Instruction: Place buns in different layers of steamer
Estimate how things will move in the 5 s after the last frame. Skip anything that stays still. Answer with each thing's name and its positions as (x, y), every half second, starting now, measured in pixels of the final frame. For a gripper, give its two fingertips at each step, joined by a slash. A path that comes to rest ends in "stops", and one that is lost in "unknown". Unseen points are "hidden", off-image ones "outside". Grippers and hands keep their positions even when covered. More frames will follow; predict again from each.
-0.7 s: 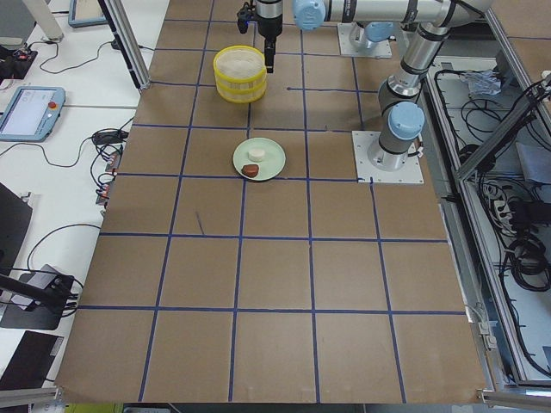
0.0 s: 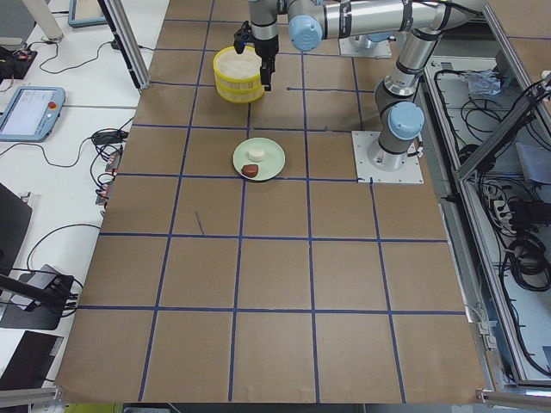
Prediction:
white bun: (257, 154) (257, 154) (257, 154) (257, 154) (249, 130) (238, 97) (237, 91) (235, 85) (233, 79) stops
yellow steamer layer: (239, 67) (239, 67) (240, 67) (242, 66) (242, 46) (241, 19) (242, 17) (243, 14) (244, 12) (241, 21) (236, 36)
robot's left gripper: (269, 90)/(272, 73) (261, 133)/(265, 115) (255, 154)/(259, 137) (255, 161)/(259, 146) (246, 147)/(247, 144) (238, 94)/(238, 93) (243, 70)/(242, 69) (242, 75)/(243, 63) (237, 82)/(239, 66) (236, 80)/(239, 64) (232, 118)/(239, 102)
robot's right gripper: (254, 1)/outside (238, 42)/(240, 31) (242, 58)/(243, 47) (244, 54)/(244, 53) (246, 32)/(246, 31) (240, 4)/(240, 3) outside outside (245, 1)/(245, 0) (245, 3)/(245, 2) (241, 26)/(242, 25)

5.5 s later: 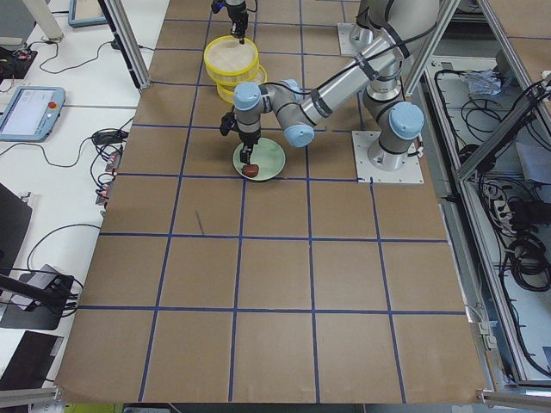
brown bun: (251, 169) (251, 169) (247, 158) (241, 139) (235, 121) (234, 98) (233, 74) (232, 61) (231, 65) stops
yellow steamer layer: (231, 59) (236, 65) (239, 68) stops
robot's left gripper: (249, 165)/(256, 146) (254, 177)/(260, 159) (255, 175)/(258, 166) (246, 165)/(247, 164) (240, 130)/(241, 129) (242, 76)/(243, 75) (242, 57)/(242, 56) (238, 66)/(238, 62) (238, 68)/(239, 51) (242, 71)/(246, 54) (253, 86)/(257, 70)
robot's right gripper: (243, 46)/(244, 44) (249, 53)/(249, 52) (249, 54)/(250, 53) (250, 55)/(250, 53) (250, 56)/(252, 53) (246, 44)/(251, 33) (254, 4)/outside outside stops

